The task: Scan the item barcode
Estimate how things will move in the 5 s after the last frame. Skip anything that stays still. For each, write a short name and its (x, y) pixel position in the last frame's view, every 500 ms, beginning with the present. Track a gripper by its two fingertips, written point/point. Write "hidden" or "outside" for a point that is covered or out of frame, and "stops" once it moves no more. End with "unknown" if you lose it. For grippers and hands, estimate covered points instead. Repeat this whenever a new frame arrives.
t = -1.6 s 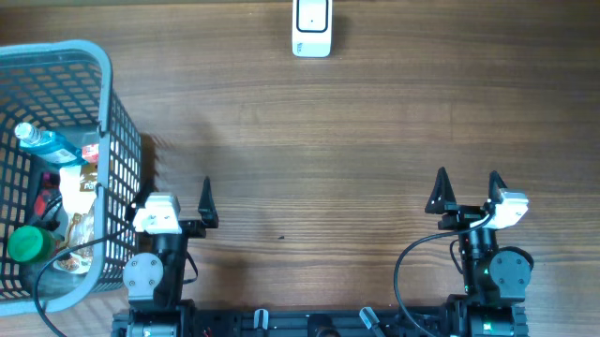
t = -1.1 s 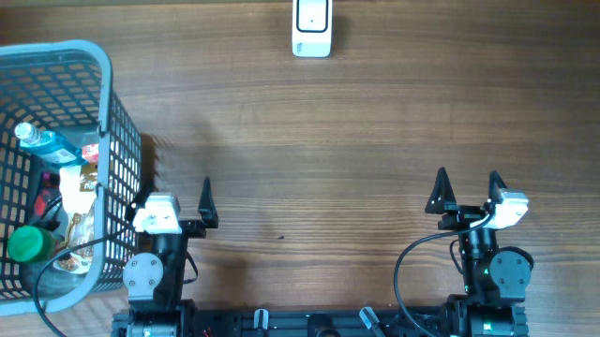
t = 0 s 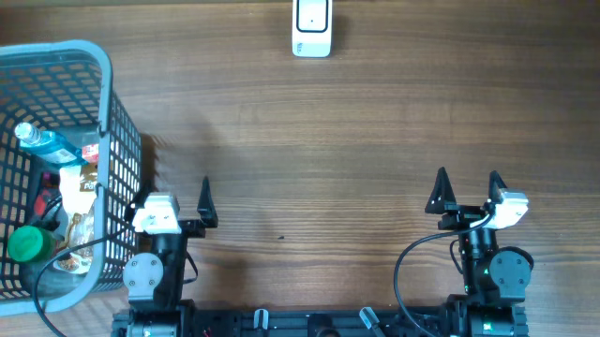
robot's left gripper: (151, 179)/(202, 178) (167, 175)/(217, 180) (179, 173)/(226, 183) (189, 152)/(236, 172) (177, 122)/(227, 145) (80, 103)/(157, 107) (19, 71)/(96, 48) outside/(6, 88) outside/(17, 92) outside/(55, 111) (3, 142)/(56, 123)

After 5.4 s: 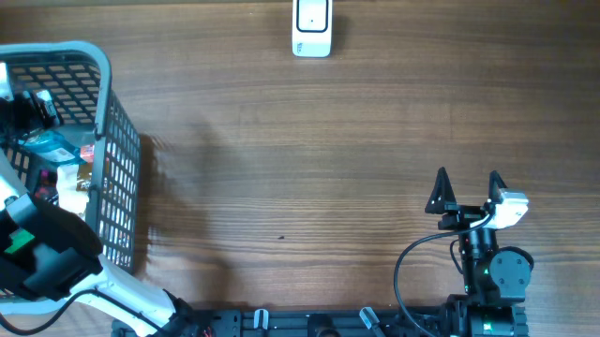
robot's left gripper: (9, 140)/(60, 121) (29, 149)/(68, 135) (38, 142)/(49, 135) (24, 156)/(67, 127) outside/(36, 121) outside/(16, 101) outside/(1, 116) outside outside outside outside

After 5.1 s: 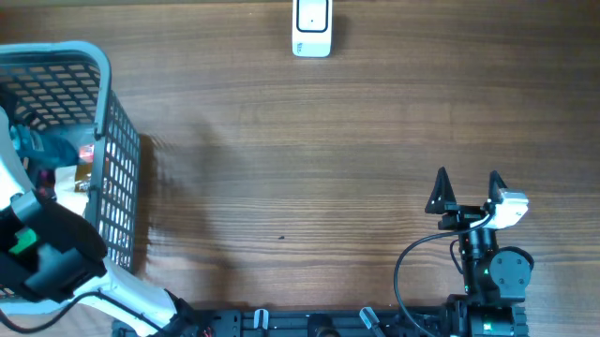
blue mouthwash bottle: (41, 146) (35, 141) (35, 146) (36, 147) (38, 146) (37, 135) (25, 83) (107, 73) (213, 74) (278, 90) (279, 113)
robot's left gripper: outside outside outside (13, 151)/(28, 125) (19, 142)/(25, 131) outside/(5, 124) outside (67, 34)/(72, 23) (237, 41)/(247, 34) (259, 74)/(269, 65) (260, 106)/(265, 94)

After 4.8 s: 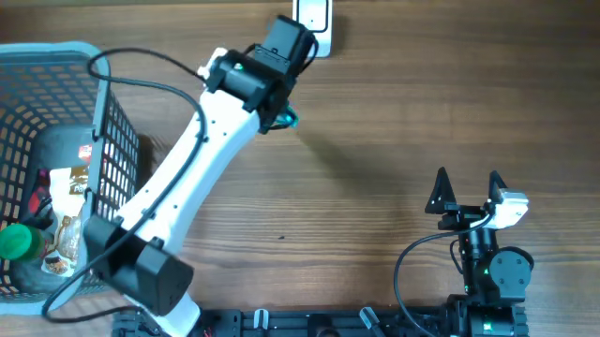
robot's left gripper: (258, 102)/(265, 91) (264, 113)/(268, 102) (261, 116)/(267, 99) (256, 125)/(270, 82) (244, 131)/(257, 88) (195, 93)/(204, 34) (30, 155)/(23, 82) outside/(2, 132) outside/(12, 122) outside/(42, 152) outside/(35, 161)

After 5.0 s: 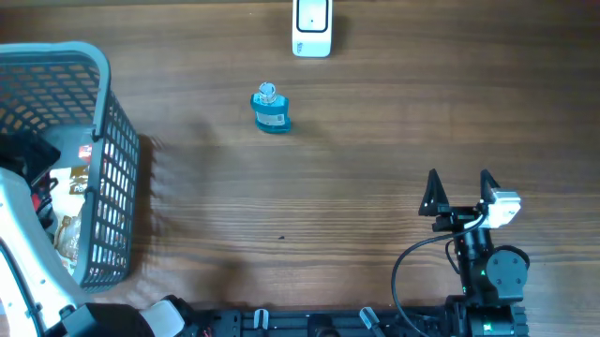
robot's left gripper: outside/(35, 161) (1, 235)/(44, 193) outside/(11, 215) outside/(14, 209) outside/(43, 208) outside/(49, 213) outside/(45, 226) outside/(36, 242) outside/(23, 233) (12, 277)/(41, 233) (21, 263)/(41, 230)

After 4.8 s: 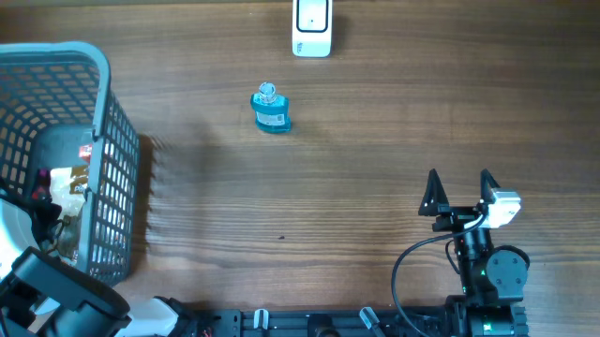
green-lidded jar: hidden hidden hidden hidden hidden hidden hidden hidden hidden (103, 114) (223, 132)
white and brown snack pouch: (68, 220) (71, 217) (73, 207) (74, 202) stops
red and black packet: (41, 196) (43, 191) (46, 174) (48, 165) (48, 164) (48, 164) (48, 163) (48, 162) (48, 162) hidden (48, 162)
small red box: (91, 153) (91, 153) (95, 140) (97, 134) (97, 134) (97, 134) (97, 134) (97, 134) (97, 134) hidden hidden
robot's left gripper: (16, 270)/(43, 227) (19, 260)/(41, 225) (37, 233)/(59, 198) (40, 229)/(67, 188) (30, 229)/(51, 185) (27, 225)/(46, 181) (30, 217)/(43, 188) (30, 219)/(43, 190) outside (34, 123)/(53, 96) (166, 94)/(190, 78)

